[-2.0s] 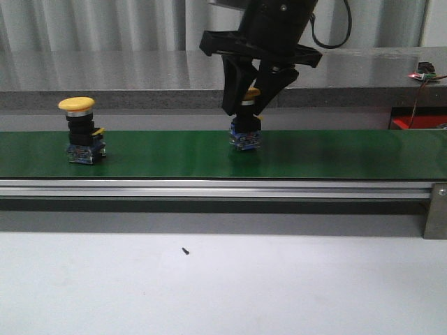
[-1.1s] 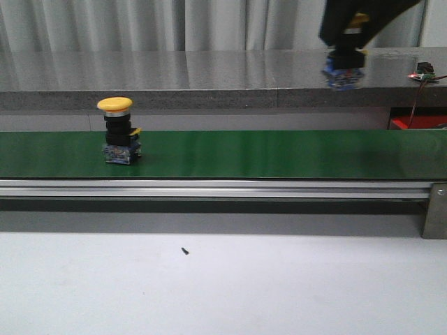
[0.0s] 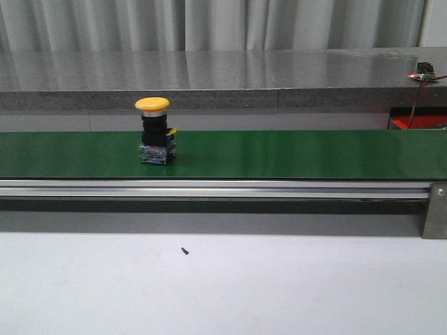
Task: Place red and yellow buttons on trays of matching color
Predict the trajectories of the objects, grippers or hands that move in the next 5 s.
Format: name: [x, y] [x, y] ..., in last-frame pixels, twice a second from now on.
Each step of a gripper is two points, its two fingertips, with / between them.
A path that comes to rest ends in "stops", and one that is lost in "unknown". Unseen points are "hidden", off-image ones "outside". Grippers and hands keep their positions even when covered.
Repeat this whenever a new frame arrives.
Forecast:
yellow push button: [156, 131] [172, 131] [188, 131] [208, 131] [226, 131] [243, 131] [263, 131] [283, 131] [301, 131] [322, 113] [337, 96]
robot's right gripper: outside outside outside outside outside [418, 65]/outside [330, 97]/[369, 92] [311, 136]/[334, 122] [302, 137]/[324, 122] [306, 133]/[320, 124] [372, 87]/[395, 85]

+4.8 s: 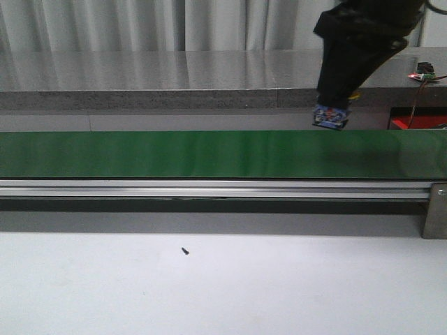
robot's right gripper: [329, 96]/[348, 91] outside [359, 44]/outside outside outside outside outside outside stops

